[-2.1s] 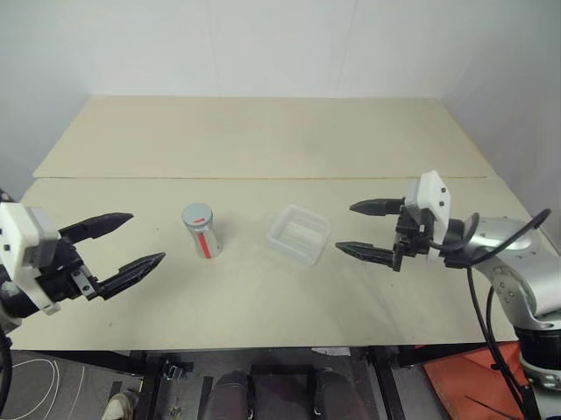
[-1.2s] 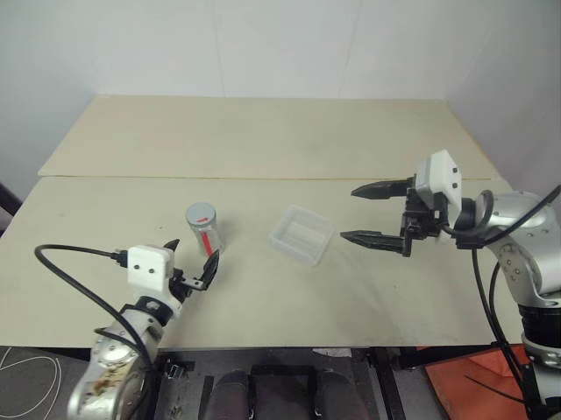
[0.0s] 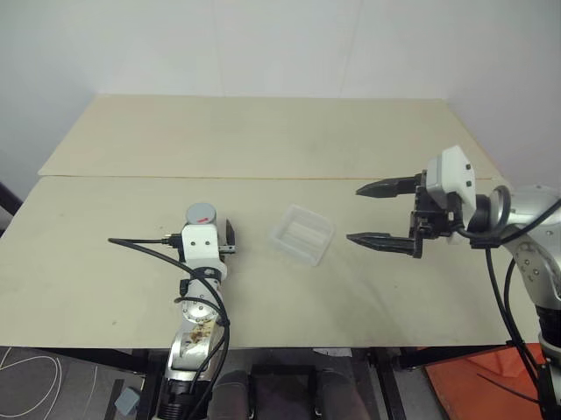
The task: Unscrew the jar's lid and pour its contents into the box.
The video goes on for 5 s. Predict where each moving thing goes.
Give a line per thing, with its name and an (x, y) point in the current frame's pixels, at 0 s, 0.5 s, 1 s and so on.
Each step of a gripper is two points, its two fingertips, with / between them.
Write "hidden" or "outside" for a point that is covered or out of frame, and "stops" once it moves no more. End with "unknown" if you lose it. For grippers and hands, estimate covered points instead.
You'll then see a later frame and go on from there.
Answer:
silver jar with red stripe: (205, 234) (191, 224) (182, 214) (231, 213) (238, 212) (239, 212) (239, 223) (238, 241) (229, 225) (234, 219) (228, 214)
gray lid with red mark: (199, 215) (183, 203) (172, 191) (227, 186) (234, 187) (236, 186) (236, 197) (236, 216) (225, 199) (231, 193) (223, 188)
left gripper: (188, 220)/(228, 219) (180, 210)/(207, 214) (178, 200)/(201, 211) (245, 196)/(252, 221) (252, 195)/(259, 221) (253, 195)/(261, 221) (255, 208)/(260, 236) (257, 228)/(258, 261) (247, 209)/(250, 236) (250, 203)/(256, 230) (243, 198)/(249, 225)
right gripper: (355, 192)/(345, 236) (339, 194)/(331, 238) (314, 189)/(306, 233) (265, 157)/(253, 198) (244, 163)/(229, 202) (229, 167)/(216, 201) (220, 181)/(224, 219) (211, 202)/(240, 252) (241, 179)/(242, 226) (222, 167)/(205, 210) (243, 156)/(224, 193)

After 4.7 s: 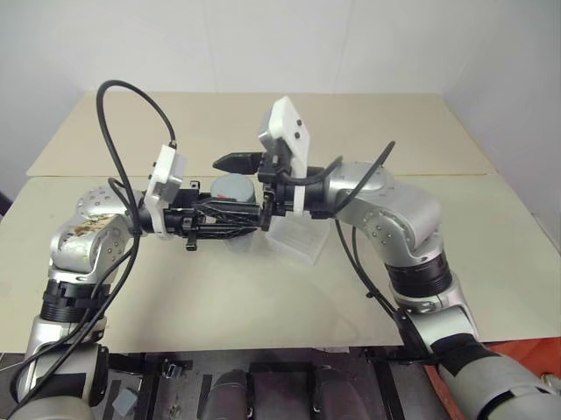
silver jar with red stripe: (236, 217) (223, 213) (227, 211) (231, 210) (235, 210) (233, 211) (234, 212) (234, 212) (232, 215) (232, 211) (234, 201)
gray lid with red mark: (232, 191) (217, 186) (222, 185) (226, 184) (231, 183) (229, 184) (230, 185) (230, 185) (231, 179) (267, 194) (325, 225)
left gripper: (251, 201)/(257, 228) (238, 196)/(245, 222) (243, 195)/(249, 220) (247, 195)/(253, 220) (251, 194)/(258, 220) (248, 195)/(255, 221) (249, 196)/(256, 222) (249, 196)/(256, 222) (247, 200)/(254, 226) (245, 196)/(253, 221) (242, 187)/(255, 208)
right gripper: (212, 165)/(191, 205) (263, 150)/(245, 186) (266, 151)/(252, 190) (251, 155)/(237, 195) (236, 158)/(222, 200) (267, 160)/(252, 199) (256, 160)/(242, 202) (230, 163)/(216, 207) (224, 160)/(211, 195) (261, 178)/(248, 204) (322, 213)/(307, 232)

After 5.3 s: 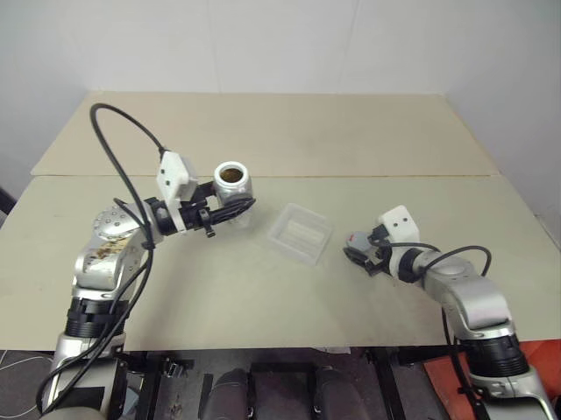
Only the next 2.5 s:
silver jar with red stripe: (235, 195) (274, 153) (315, 183) (288, 161) (250, 181) (231, 210)
small brown nut: hidden hidden (309, 221) (290, 229) stops
left gripper: (240, 181)/(256, 199) (282, 155)/(293, 144) (330, 192)/(334, 187) (300, 165)/(308, 155) (249, 172)/(266, 171) (222, 198)/(248, 205)
right gripper: (359, 234)/(343, 249) (349, 208)/(330, 230) (343, 212)/(326, 235) (342, 211)/(325, 235) (345, 203)/(328, 231) (350, 199)/(332, 228)

